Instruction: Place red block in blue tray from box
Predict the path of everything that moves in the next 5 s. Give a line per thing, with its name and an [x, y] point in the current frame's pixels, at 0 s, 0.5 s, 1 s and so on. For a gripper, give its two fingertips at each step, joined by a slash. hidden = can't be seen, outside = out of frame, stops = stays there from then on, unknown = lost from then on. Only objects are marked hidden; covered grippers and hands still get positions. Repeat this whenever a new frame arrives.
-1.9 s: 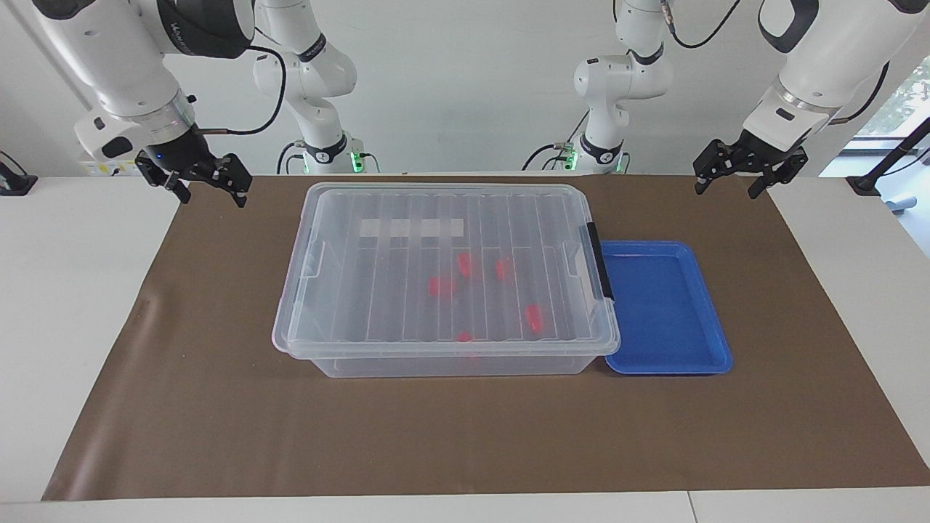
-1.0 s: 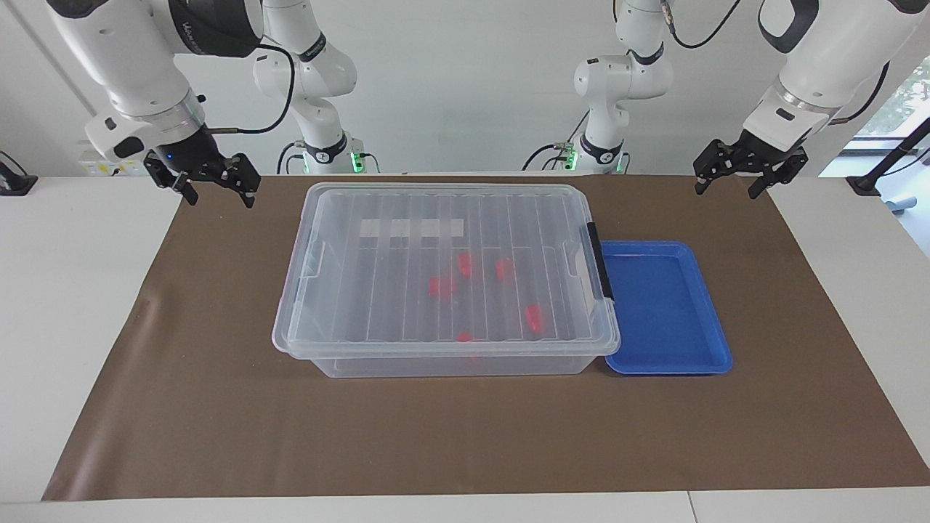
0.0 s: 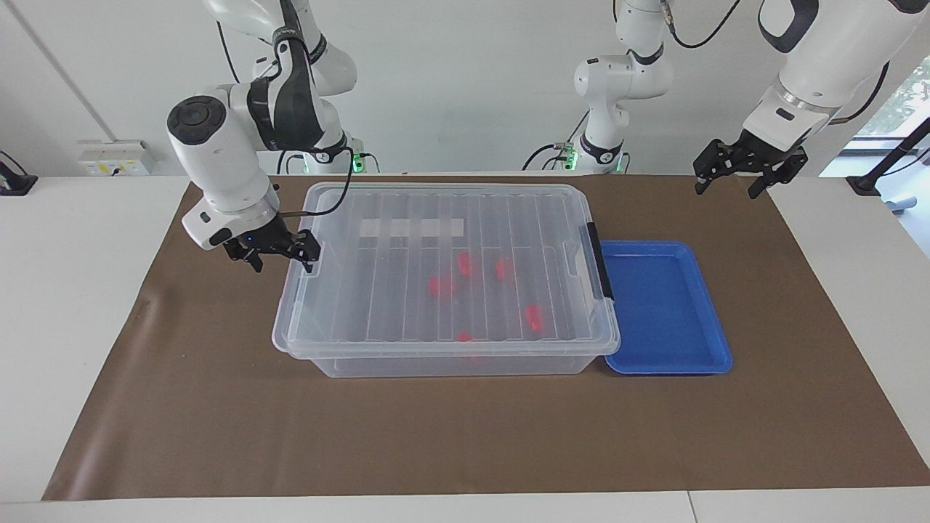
clear plastic box lid: [445, 263] [444, 263] [427, 263] [400, 262] [381, 261] [366, 261] [350, 260] [339, 260] [333, 260] stops
robot's left gripper: [704, 189]/[754, 192] [704, 189]/[754, 192] [704, 189]/[754, 192] [704, 189]/[754, 192] [704, 189]/[754, 192] [704, 189]/[753, 193] [694, 189]/[744, 193] [619, 206]/[669, 210] [549, 245]/[594, 244] [517, 285]/[558, 284] [516, 309]/[555, 307]
robot's right gripper: [261, 268]/[308, 269] [258, 269]/[304, 270] [236, 273]/[282, 271] [210, 274]/[257, 270] [189, 272]/[236, 268] [178, 271]/[226, 267] [155, 270]/[204, 266] [148, 269]/[197, 265] [142, 268]/[191, 264] [140, 267]/[190, 264] [145, 253]/[197, 248]

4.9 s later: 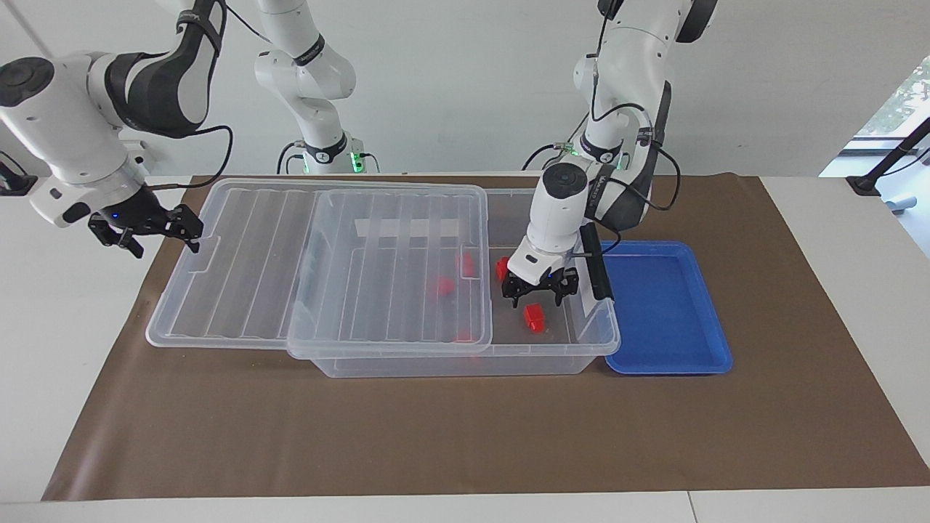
red block: [533, 317] [533, 317] [534, 318] [538, 315] [554, 287] [605, 272] [652, 279] [666, 301] [663, 313] stops
robot's left gripper: [517, 306]/[556, 304] [513, 317]/[551, 315] [522, 323]/[544, 322] [527, 323]/[541, 321] [545, 296]/[560, 293] [583, 264]/[599, 261] [648, 278]/[664, 277] [660, 305]/[675, 305] [653, 318]/[667, 319] [647, 317]/[678, 318] [658, 279]/[702, 282]
robot's right gripper: [141, 253]/[193, 249] [185, 233]/[238, 229] [218, 207]/[271, 205] [216, 208]/[269, 207] [203, 208]/[255, 209] [177, 207]/[229, 210] [161, 207]/[213, 209] [145, 223]/[169, 224] [152, 247]/[153, 247] [162, 258]/[162, 258] [187, 264]/[187, 264]

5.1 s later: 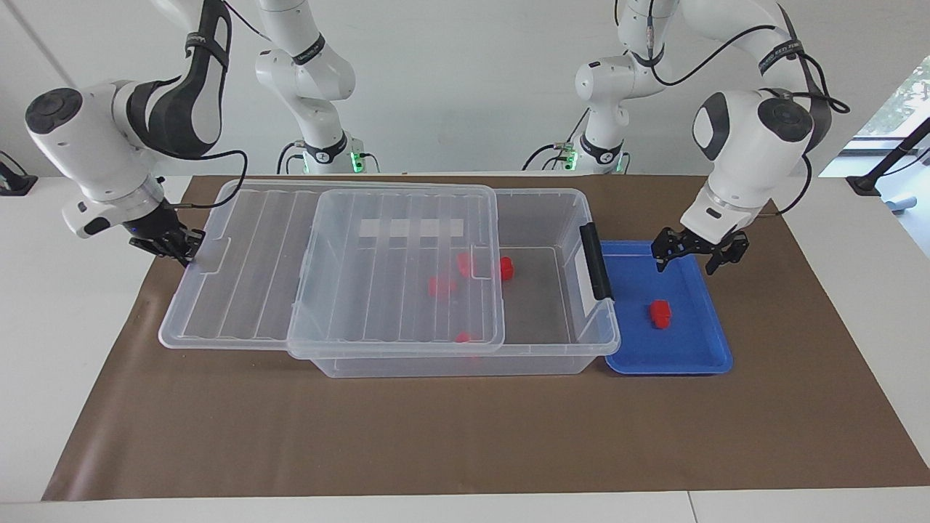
clear plastic box lid: [343, 261] [379, 263] [404, 263] [425, 263] [435, 263] [442, 263] stops
robot's left gripper: [664, 268]/[710, 270] [681, 231]/[731, 233] [690, 205]/[742, 206] [689, 203]/[741, 205] [688, 197]/[740, 199] [697, 187]/[749, 189] [707, 176]/[759, 178] [701, 175]/[752, 178] [701, 180]/[751, 184] stops
robot's right gripper: [190, 265]/[190, 265] [222, 269]/[222, 269] [247, 269]/[248, 270] [272, 269]/[273, 269] [278, 268]/[279, 268] [286, 267]/[286, 267] [286, 267]/[287, 267] [285, 265]/[286, 265] [248, 228]/[268, 231] [198, 197]/[247, 203] [184, 200]/[234, 205]

